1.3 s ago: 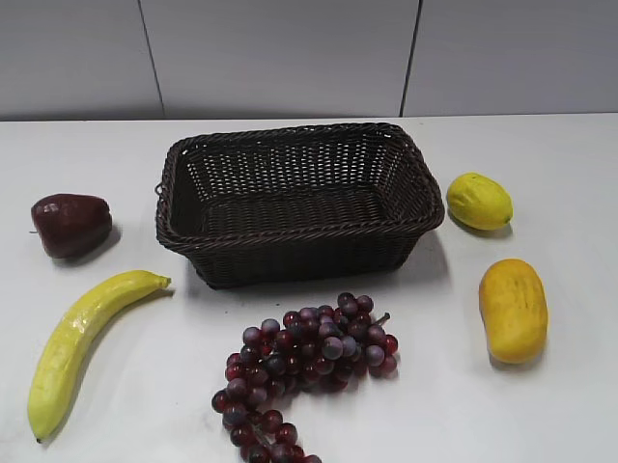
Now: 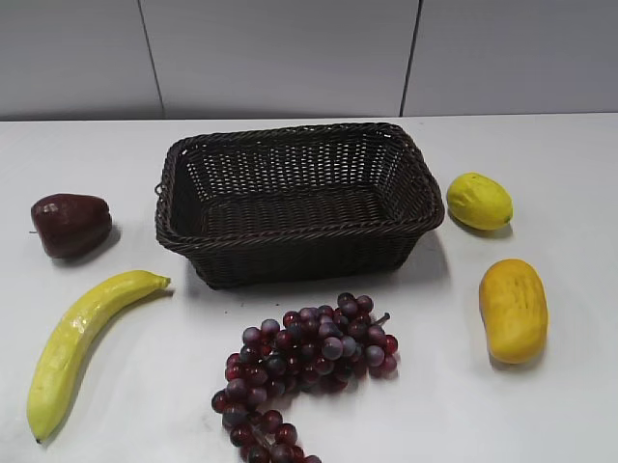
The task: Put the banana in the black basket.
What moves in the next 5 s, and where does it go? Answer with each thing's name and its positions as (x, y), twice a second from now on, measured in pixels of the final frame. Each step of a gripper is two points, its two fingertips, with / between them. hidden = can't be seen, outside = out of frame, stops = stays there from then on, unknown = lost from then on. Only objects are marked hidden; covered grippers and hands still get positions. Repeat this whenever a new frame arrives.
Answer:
yellow banana: (78, 339) (78, 339) (78, 339) (78, 339) (78, 339) (76, 338) (60, 349) (107, 224) (159, 87) (207, 75) (240, 152)
robot's left gripper: outside outside outside/(46, 328) (36, 309)/(85, 324) (51, 327)/(97, 342) (58, 341)/(96, 353) (53, 358)/(76, 366) (18, 212)/(44, 220) outside (223, 78)/(248, 79) (229, 153)/(250, 158)

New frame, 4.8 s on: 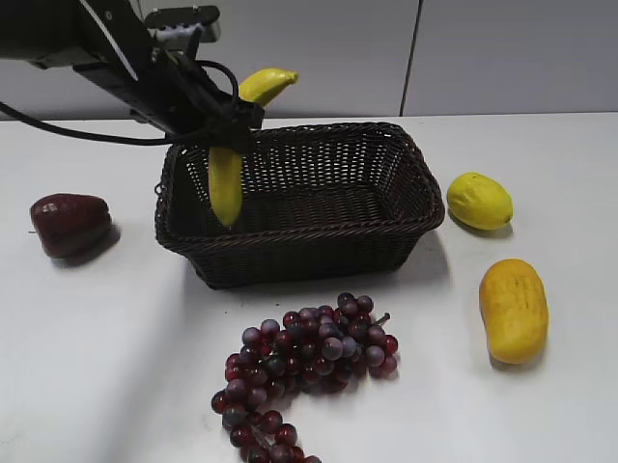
yellow banana: (235, 137) (252, 173) (294, 198) (302, 205) stops
robot's left gripper: (228, 140)/(250, 145) (218, 153)/(260, 163) (200, 134)/(245, 145) (85, 102)/(137, 125) outside/(6, 153) outside outside stops

